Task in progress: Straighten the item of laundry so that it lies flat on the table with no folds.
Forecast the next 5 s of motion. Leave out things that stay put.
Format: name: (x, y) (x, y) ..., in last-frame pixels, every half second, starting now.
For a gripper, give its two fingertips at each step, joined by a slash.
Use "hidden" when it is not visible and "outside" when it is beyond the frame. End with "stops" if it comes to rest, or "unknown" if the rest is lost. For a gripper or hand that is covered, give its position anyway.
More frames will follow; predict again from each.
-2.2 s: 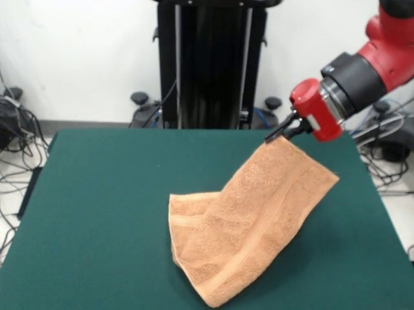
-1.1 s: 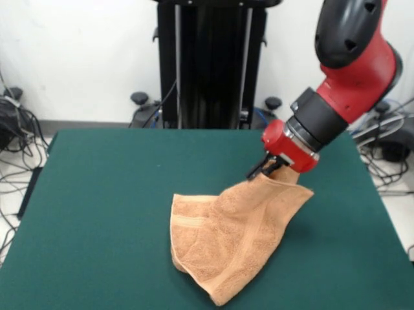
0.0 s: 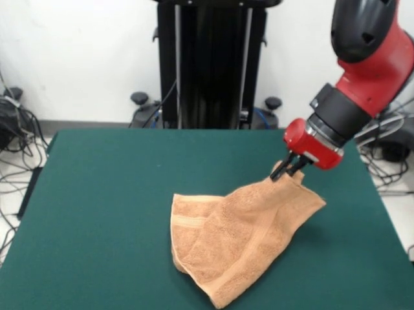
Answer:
orange towel: (241, 229) (256, 227) (270, 224) (268, 224) (263, 218) (239, 180) (183, 114) (184, 109) (184, 94) (177, 98) (189, 121)
gripper: (279, 183)/(279, 183) (299, 168)/(299, 168) (307, 157)/(307, 157) (292, 161)/(292, 161) (284, 159)/(284, 159) (229, 102)/(229, 102) (175, 43)/(175, 43) (174, 49)/(174, 49) (174, 38)/(174, 38) (174, 43)/(174, 43) (186, 71)/(186, 71)

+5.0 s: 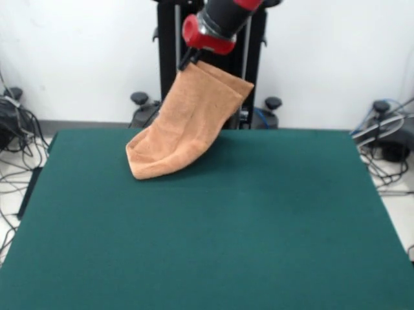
orange towel: (189, 121) (192, 138) (193, 141) (194, 143) (194, 145) stops
gripper: (186, 71)/(186, 71) (196, 100)/(196, 100) (202, 112)/(202, 112) (212, 117)/(212, 117) (216, 122)/(216, 122) (218, 127)/(218, 127) (216, 127)/(216, 127) (216, 125)/(216, 125) (215, 124)/(215, 124) (223, 125)/(223, 125) (210, 117)/(210, 117)

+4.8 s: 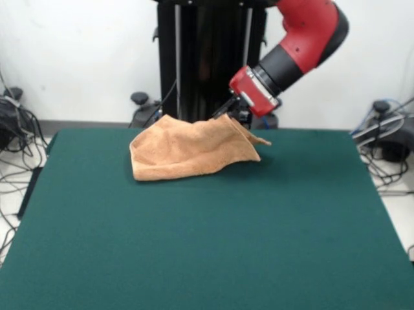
orange towel: (193, 149) (192, 146) (192, 144) (194, 141) (196, 139) (196, 141) (196, 143) (197, 144) (196, 143) (196, 143) (196, 148)
gripper: (218, 122)/(218, 122) (206, 114)/(206, 114) (202, 111)/(202, 111) (211, 103)/(211, 103) (217, 97)/(217, 97) (214, 98)/(214, 98) (212, 101)/(212, 101) (217, 107)/(206, 93) (214, 106)/(203, 92) (211, 103)/(199, 89) (228, 107)/(216, 93)

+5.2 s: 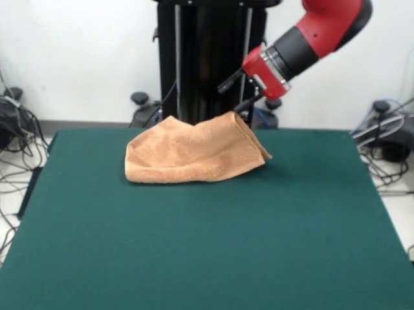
gripper: (235, 110)/(223, 95) (267, 116)/(255, 102) (281, 134)/(269, 120) (256, 164)/(245, 151) (235, 167)/(225, 154) (231, 170)/(221, 157) (243, 173)/(233, 160) (255, 165)/(245, 152) (257, 171)/(248, 159) (261, 183)/(252, 171) (260, 184)/(251, 172)

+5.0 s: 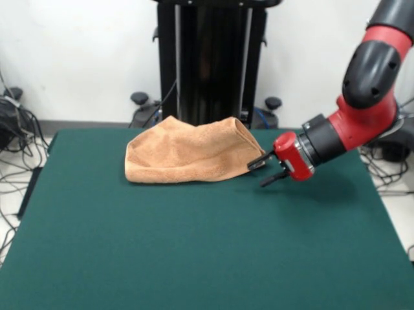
gripper: (260, 183)/(251, 171) (269, 173)/(260, 160) (281, 162)/(272, 149) (268, 159)/(259, 146) (234, 152)/(227, 138) (221, 147)/(214, 132) (244, 150)/(238, 135) (259, 158)/(254, 144) (252, 160)/(247, 147) (251, 160)/(246, 148) (260, 167)/(255, 155)

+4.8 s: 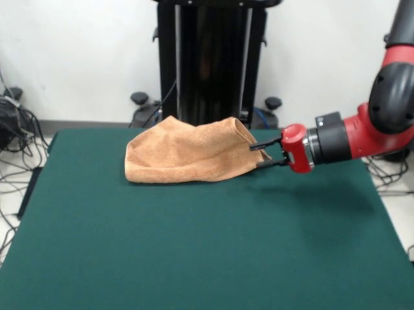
gripper: (255, 164)/(249, 151) (264, 168)/(258, 157) (265, 170)/(260, 158) (260, 171)/(255, 160) (265, 169)/(260, 158) (274, 160)/(269, 149) (271, 153)/(266, 142) (263, 150)/(258, 138) (252, 150)/(248, 138) (238, 149)/(234, 138) (249, 150)/(245, 139)

